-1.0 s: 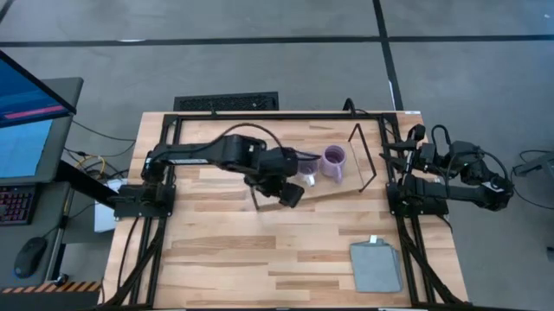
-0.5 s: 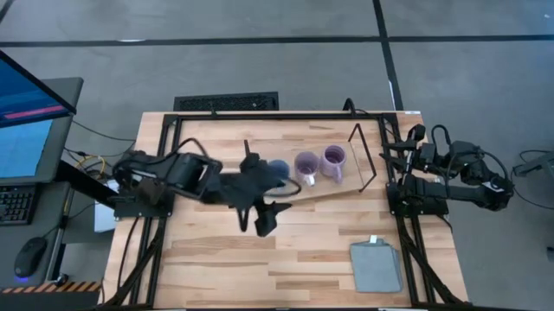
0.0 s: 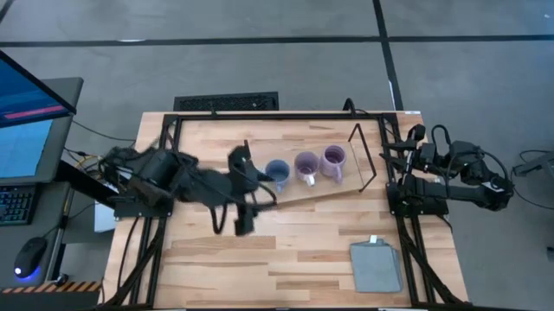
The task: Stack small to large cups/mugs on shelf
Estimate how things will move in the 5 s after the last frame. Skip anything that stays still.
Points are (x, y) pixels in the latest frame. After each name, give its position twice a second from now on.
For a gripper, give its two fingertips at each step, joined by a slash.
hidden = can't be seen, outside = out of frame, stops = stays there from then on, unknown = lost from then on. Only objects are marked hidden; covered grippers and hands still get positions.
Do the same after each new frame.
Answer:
robot's left gripper: (275, 180)/(279, 202) (227, 151)/(227, 173) (219, 150)/(221, 169) (221, 153)/(224, 169) (226, 158)/(229, 174) (219, 163)/(219, 180) (220, 161)/(221, 176) (220, 160)/(221, 176) (219, 154)/(222, 169) stops
robot's right gripper: (380, 155)/(382, 145) (380, 155)/(382, 145) (380, 155)/(382, 145) (380, 155)/(382, 145) (380, 155)/(382, 145) (380, 155)/(382, 145) (381, 153)/(383, 144) (375, 154)/(377, 144) (376, 140)/(381, 131) (380, 126)/(387, 121) (383, 119)/(392, 115)

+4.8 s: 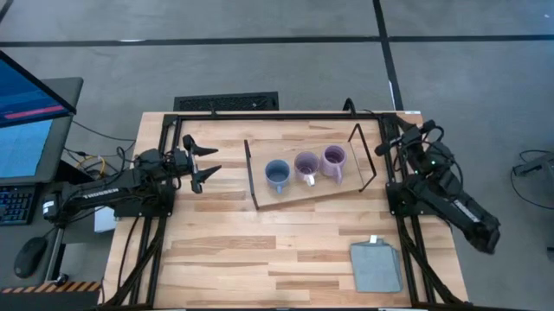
robot's left gripper: (218, 150)/(222, 165) (219, 152)/(222, 167) (220, 154)/(222, 168) (219, 155)/(221, 170) (221, 159)/(222, 174) (215, 162)/(215, 177) stops

